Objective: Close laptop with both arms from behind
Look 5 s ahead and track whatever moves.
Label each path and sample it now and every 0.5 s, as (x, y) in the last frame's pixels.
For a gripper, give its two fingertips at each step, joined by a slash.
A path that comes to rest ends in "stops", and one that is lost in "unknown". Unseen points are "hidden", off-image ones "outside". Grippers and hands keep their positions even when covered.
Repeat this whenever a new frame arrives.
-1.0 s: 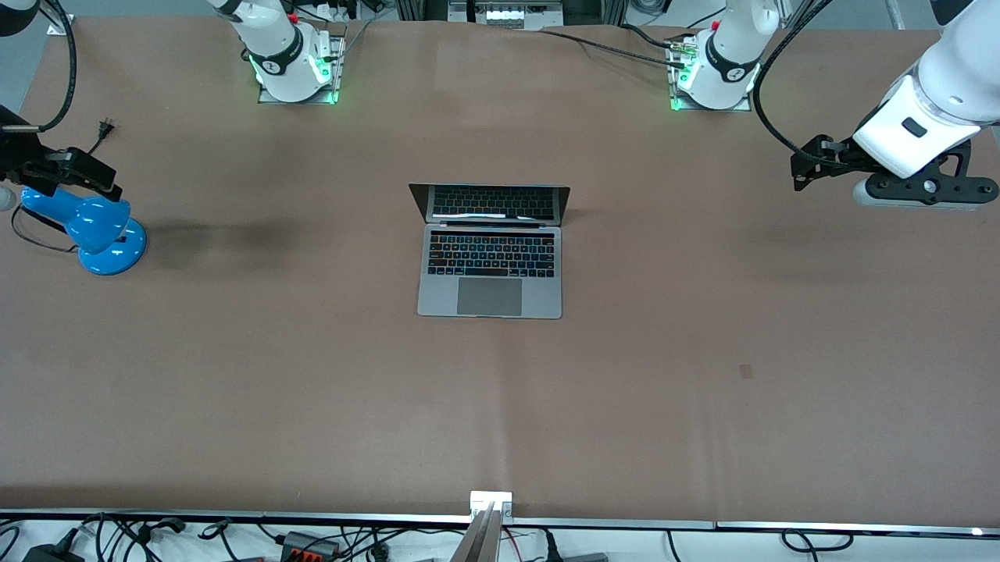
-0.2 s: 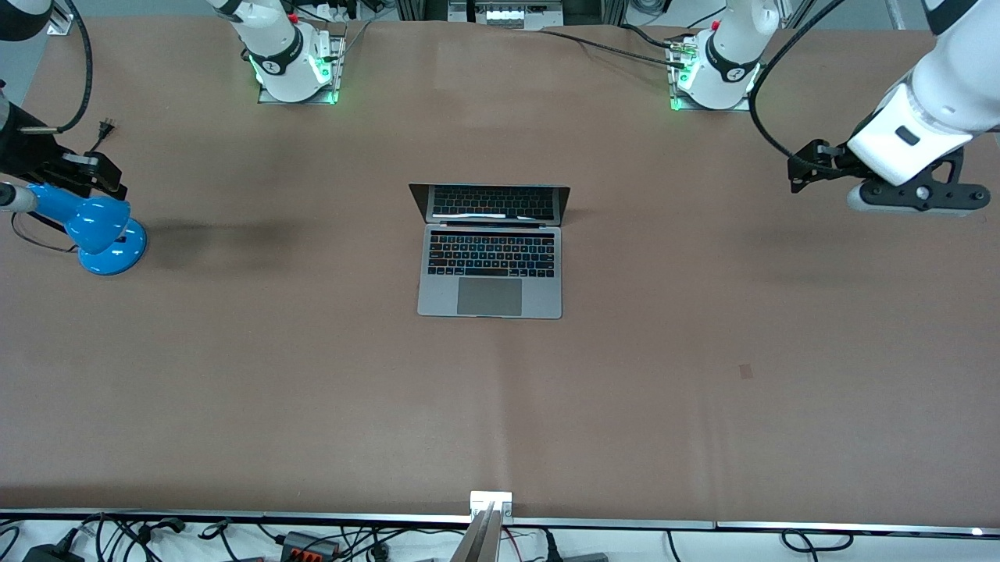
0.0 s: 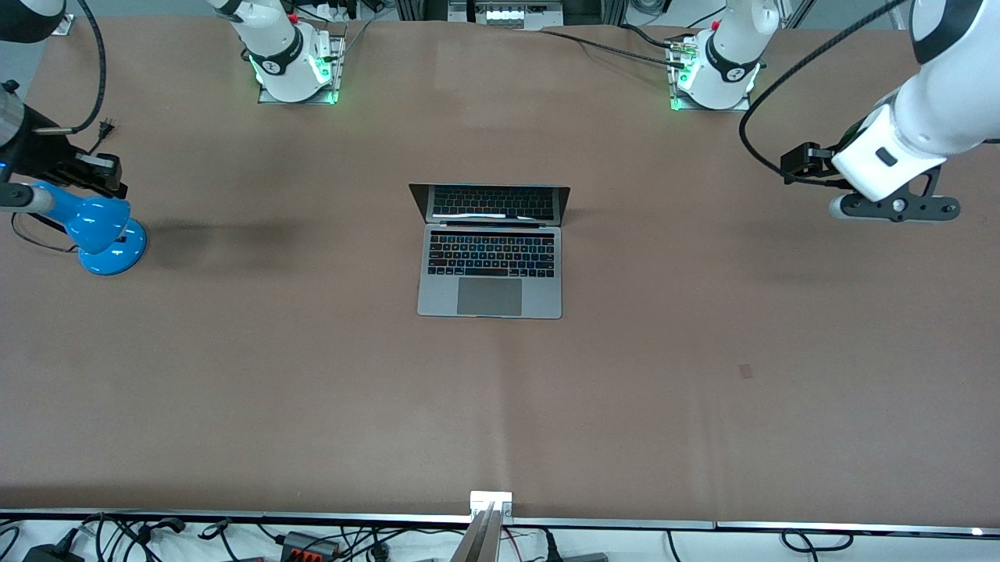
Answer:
robot's left gripper: (788, 180)/(851, 182) (788, 204)/(842, 207) (791, 183)/(800, 183) (721, 143)/(721, 144) (649, 120)/(649, 121) (580, 130)/(581, 130) (551, 160)/(552, 160) (543, 191)/(543, 191) (542, 207)/(543, 207) (546, 232)/(546, 232) (551, 259)/(551, 259)
robot's right gripper: (111, 193)/(125, 194) (201, 195)/(201, 195) (268, 183)/(269, 183) (343, 175)/(343, 175) (404, 164)/(405, 164) (426, 167)/(426, 167) (425, 167)/(425, 167) (428, 171)/(428, 171) (436, 187)/(437, 187) (432, 222)/(433, 222) (429, 256)/(430, 256)

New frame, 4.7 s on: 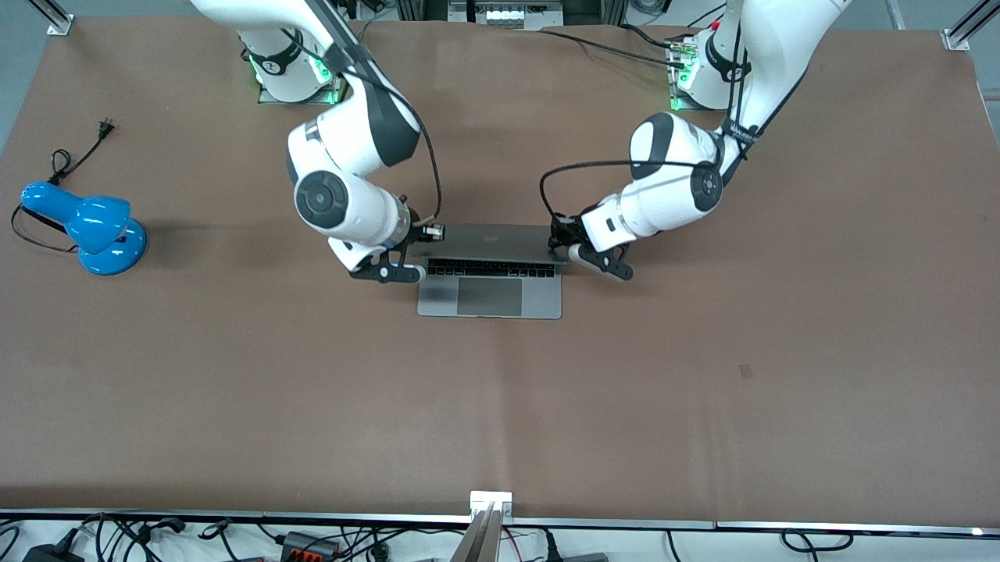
robot's left gripper: (548, 243)/(549, 243) (554, 267)/(554, 268) (555, 277)/(556, 277) (555, 278)/(555, 278) (558, 282)/(559, 282) (579, 277)/(580, 277) (635, 258)/(635, 258) (726, 235)/(726, 235) (772, 221)/(797, 231) (794, 186)/(856, 206) (819, 221)/(883, 225)
robot's right gripper: (427, 237)/(427, 237) (433, 268)/(433, 268) (435, 282)/(436, 282) (436, 286)/(437, 286) (442, 291)/(442, 291) (408, 292)/(409, 292) (319, 269)/(320, 269) (224, 265)/(257, 268) (104, 264)/(162, 274) (28, 266)/(87, 275) (22, 257)/(84, 263)

